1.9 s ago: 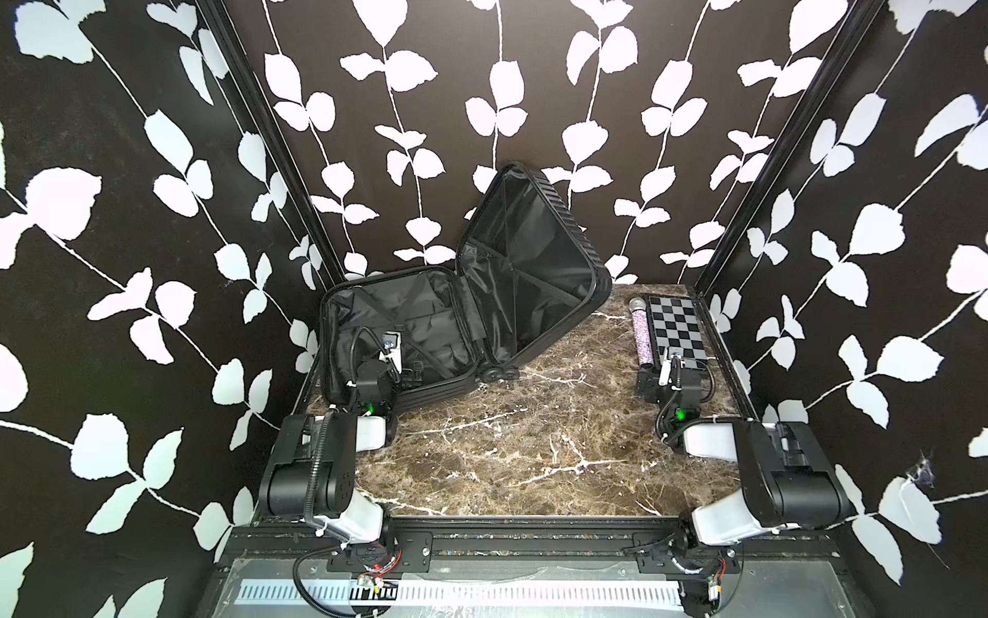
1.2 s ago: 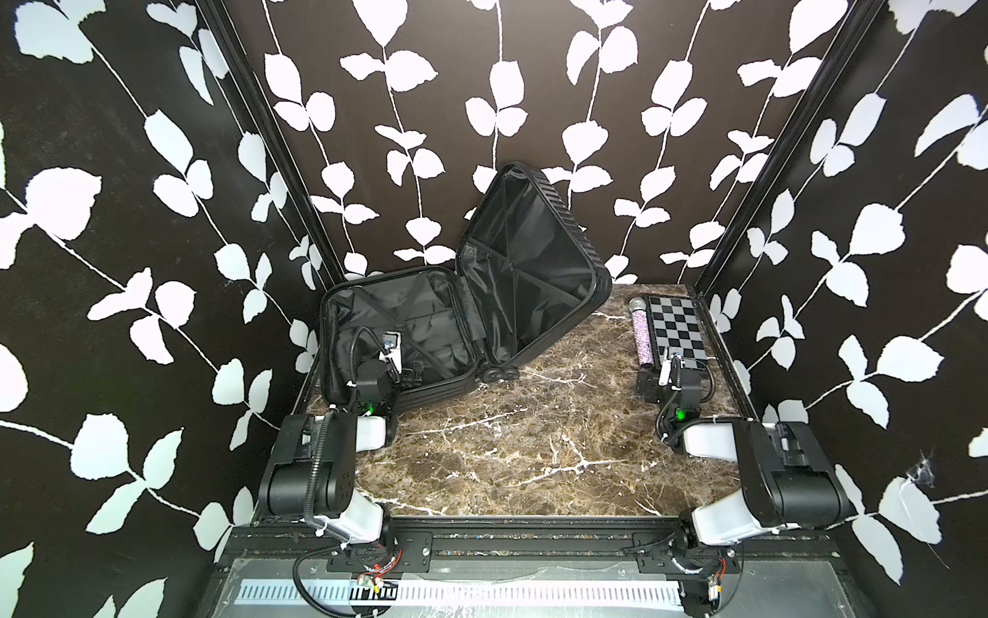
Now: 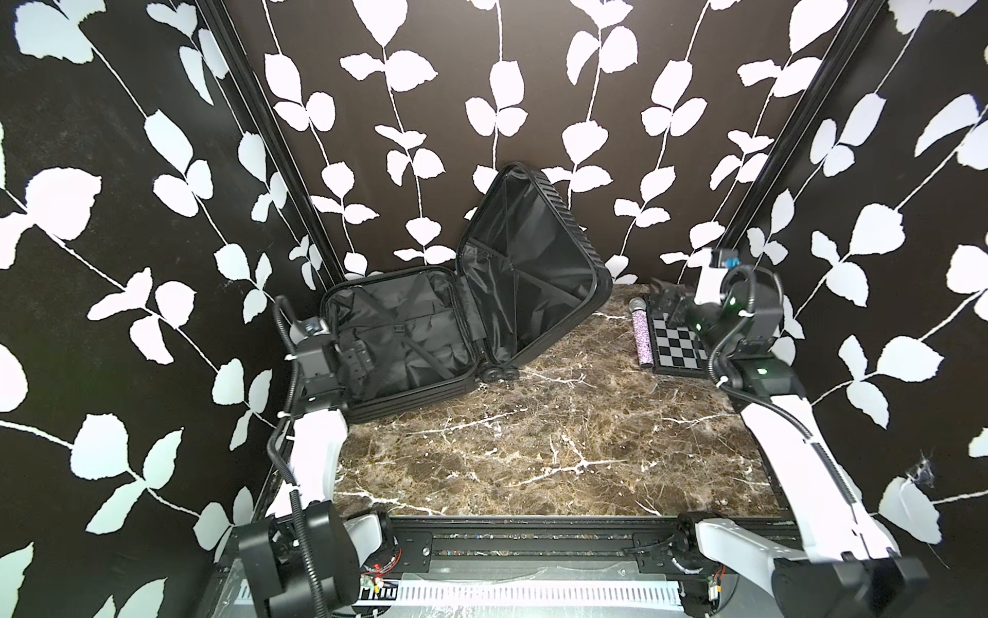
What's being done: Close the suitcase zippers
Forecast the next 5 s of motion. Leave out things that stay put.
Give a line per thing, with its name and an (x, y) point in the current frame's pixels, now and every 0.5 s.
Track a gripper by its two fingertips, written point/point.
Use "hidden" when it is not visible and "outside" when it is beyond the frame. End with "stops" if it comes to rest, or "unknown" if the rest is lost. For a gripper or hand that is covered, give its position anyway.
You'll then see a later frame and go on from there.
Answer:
black hard-shell suitcase: (465, 309) (465, 310) (465, 310) (462, 312) (456, 316) (448, 321) (446, 317) (460, 314) (469, 316) (471, 339) (471, 351)
left gripper: (370, 354)/(370, 365) (360, 363)/(361, 372) (350, 372)/(352, 380) (342, 364)/(343, 372) (335, 332)/(337, 340) (338, 300)/(340, 309) (380, 278)/(380, 289) (454, 272)/(452, 284) (519, 307)/(513, 317) (535, 349)/(527, 357) (550, 403)/(542, 411)
right gripper: (650, 280)/(642, 303) (625, 278)/(620, 299) (600, 276)/(598, 296) (588, 288)/(588, 305) (594, 322)/(594, 335) (594, 362)/(594, 371) (582, 369)/(582, 377) (577, 371)/(577, 378) (571, 373)/(571, 381) (563, 376)/(563, 384) (563, 383)/(563, 391)

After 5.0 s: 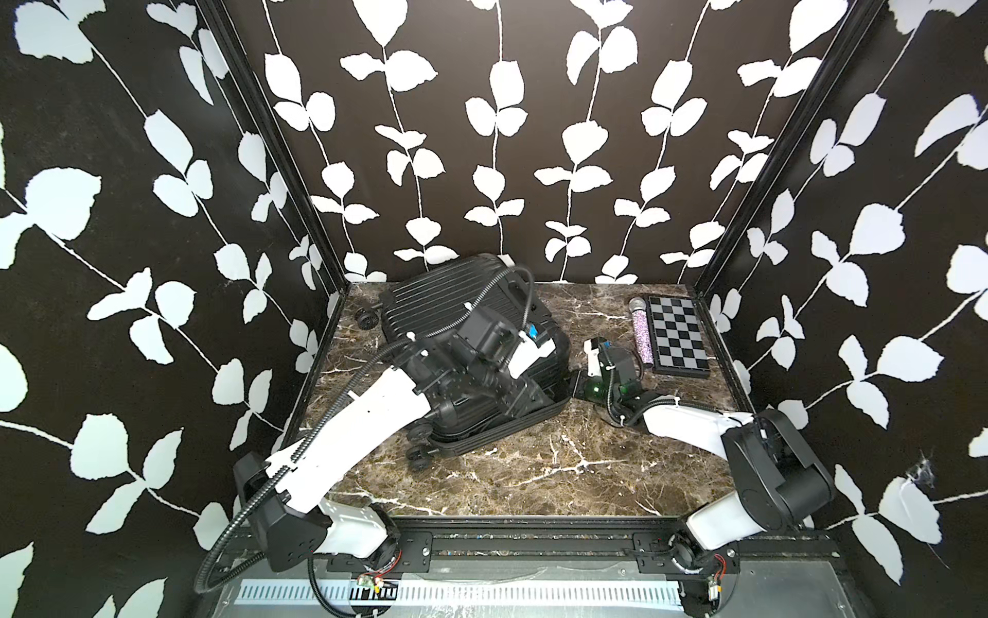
black hard-shell suitcase: (471, 351) (474, 349) (476, 341) (477, 336) (477, 335) (477, 335) (477, 335) (465, 339) (436, 346) (418, 347) (448, 342)
left gripper: (550, 403)/(542, 411) (514, 425)/(507, 432) (479, 428)/(471, 434) (458, 397)/(448, 404) (516, 336)/(503, 340) (561, 315)/(549, 317) (565, 316)/(554, 318) (555, 324)/(545, 325) (527, 341)/(517, 343) (509, 342)/(500, 344) (516, 355)/(507, 359)
right gripper: (563, 383)/(563, 391) (563, 391)/(563, 399) (559, 394)/(559, 403) (570, 392)/(571, 402) (584, 394)/(585, 404) (588, 402)/(589, 410) (586, 404)/(587, 411) (583, 405)/(585, 411) (580, 406)/(582, 412) (579, 406)/(580, 413) (596, 395)/(598, 401)

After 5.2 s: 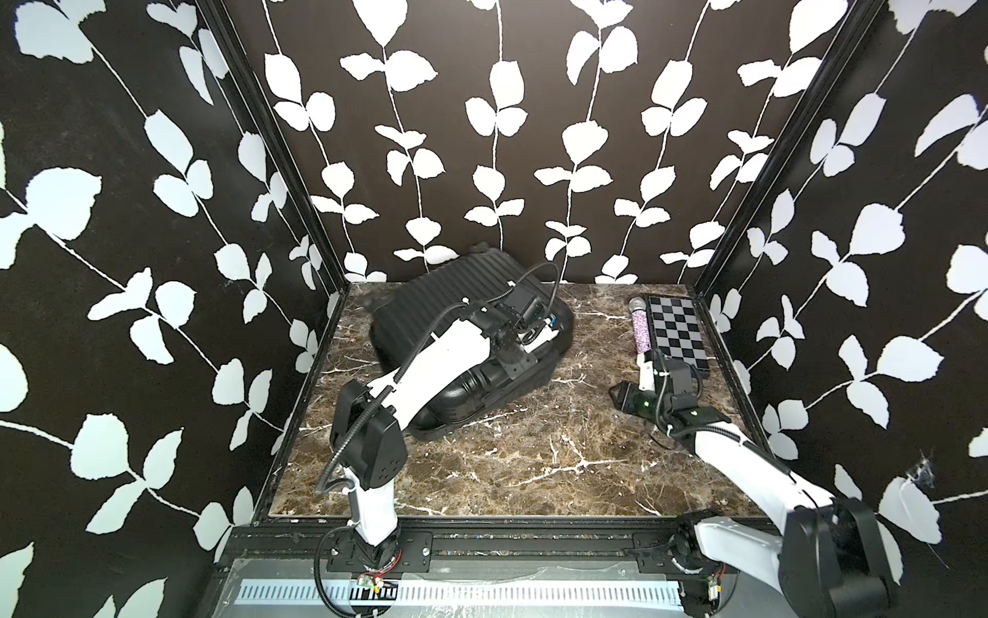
black hard-shell suitcase: (469, 340) (483, 346) (474, 349) (458, 353) (452, 354) (439, 353) (423, 351) (417, 349) (438, 345) (477, 341) (496, 345)
left gripper: (522, 368)/(513, 372) (502, 393)/(493, 396) (488, 394)/(479, 397) (480, 385)/(472, 389) (479, 374)/(473, 382) (464, 379)/(458, 387) (445, 392)/(438, 398) (431, 400)/(424, 405) (429, 384)/(423, 392) (433, 350)/(429, 360) (434, 319)/(431, 329)
right gripper: (608, 388)/(610, 394) (595, 384)/(596, 390) (574, 378)/(575, 384) (553, 372)/(554, 378) (544, 371)/(544, 377) (529, 380)/(529, 386) (511, 390)/(512, 396) (502, 396)/(504, 402) (528, 389)/(530, 396) (581, 394)/(583, 401) (585, 414)/(587, 421)

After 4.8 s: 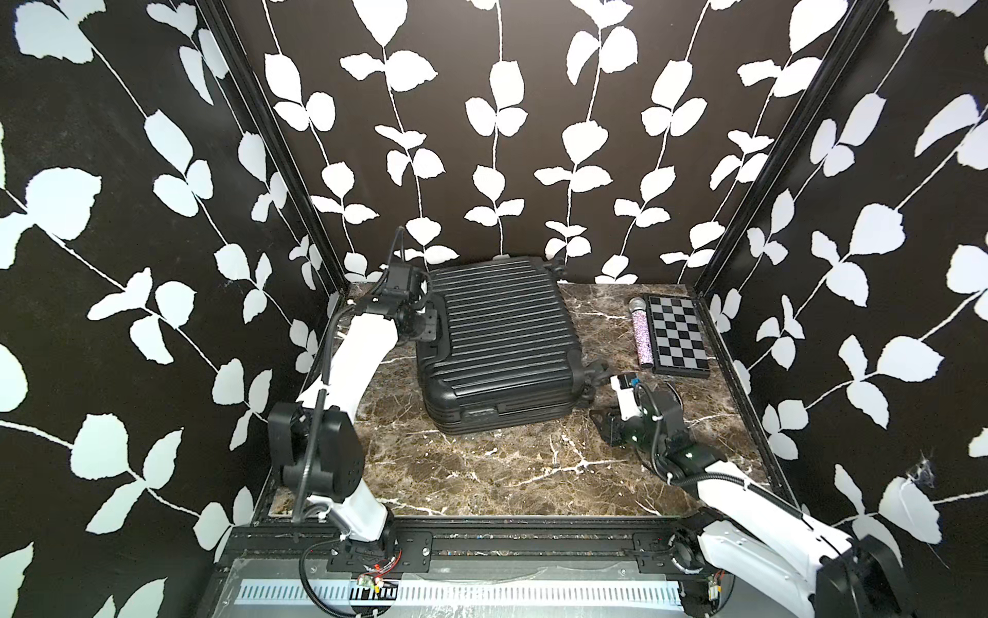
left gripper: (435, 321)/(432, 332) (431, 314)/(428, 324) (427, 312)/(424, 321) (424, 312)/(421, 321) (423, 313)/(420, 322) (423, 314)/(420, 323) (443, 307)/(440, 320) (479, 407)/(471, 410) (513, 429)/(504, 429) (536, 417)/(527, 418) (550, 405)/(540, 408)
right gripper: (588, 411)/(590, 419) (580, 419)/(583, 427) (571, 417)/(573, 425) (563, 415)/(564, 423) (559, 420)/(560, 427) (556, 426)/(557, 433) (554, 426)/(556, 433) (553, 426)/(554, 433) (553, 426)/(554, 433) (551, 414)/(552, 420) (548, 408)/(548, 415)

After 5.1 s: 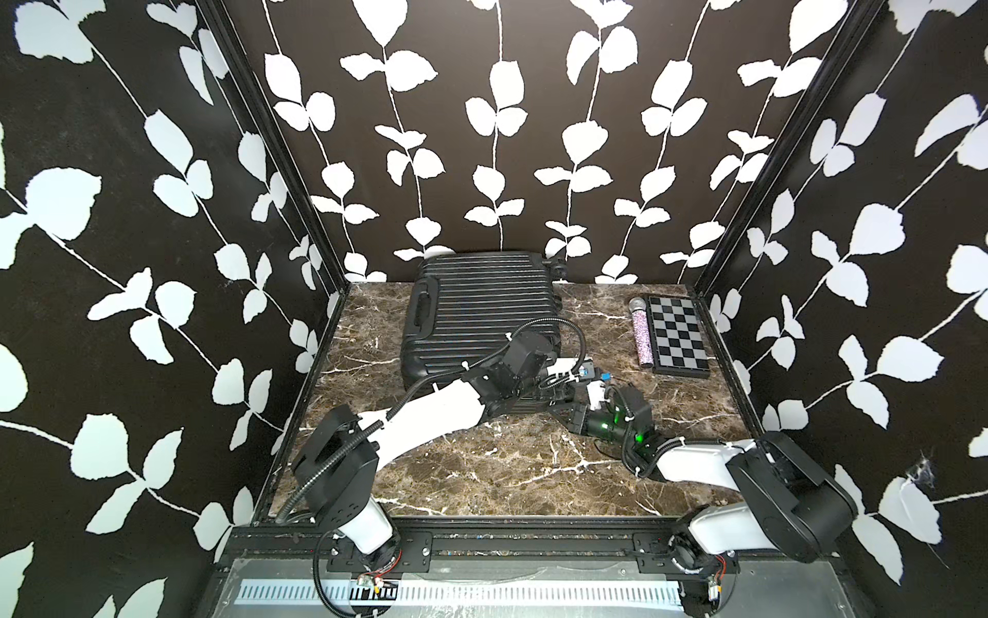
black hard-shell suitcase: (483, 331) (485, 328) (485, 328) (485, 328) (485, 328) (479, 334) (472, 340) (464, 345) stops
left gripper: (551, 403)/(542, 406) (549, 392)/(540, 396) (533, 352)/(523, 360) (421, 286)/(420, 297) (418, 311)/(417, 320) (415, 332)/(414, 341) (417, 352)/(415, 361) (423, 371)/(419, 380) stops
right gripper: (548, 408)/(548, 414) (542, 408)/(542, 413) (540, 408)/(540, 413) (539, 408)/(539, 413) (540, 408)/(540, 413) (543, 405)/(543, 409) (539, 406)/(539, 411) (531, 410)/(533, 415) (539, 411)/(540, 417) (562, 397)/(560, 403) (557, 386)/(556, 392)

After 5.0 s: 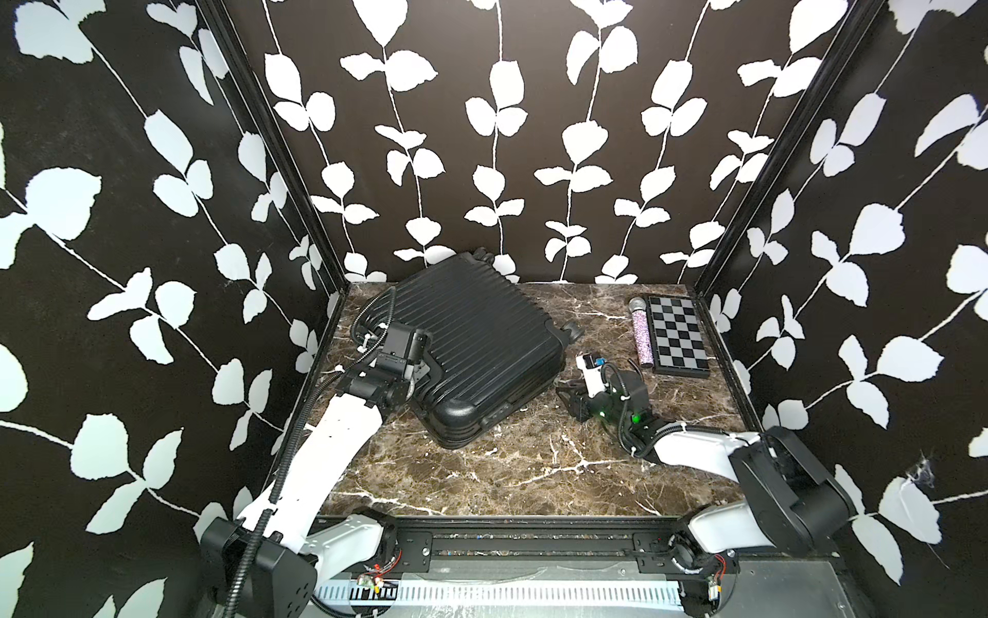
black hard-shell suitcase: (460, 346) (460, 346) (460, 346) (460, 346) (463, 348) (466, 350) (466, 352) (466, 352) (486, 343) (508, 332) (508, 332)
left gripper: (428, 372)/(423, 382) (428, 372)/(423, 382) (428, 372)/(423, 382) (428, 372)/(423, 382) (429, 371)/(425, 380) (430, 377)/(426, 386) (433, 381)/(428, 390) (435, 382)/(431, 391) (448, 355)/(442, 366) (431, 372)/(422, 380) (434, 378)/(424, 382)
right gripper: (557, 386)/(556, 392) (551, 388)/(550, 392) (551, 385)/(550, 389) (553, 385)/(551, 389) (539, 399)/(537, 403) (518, 418)/(517, 423) (492, 439)/(491, 444) (482, 446)/(480, 451) (506, 431)/(505, 436) (534, 414)/(533, 419) (534, 414)/(533, 419)

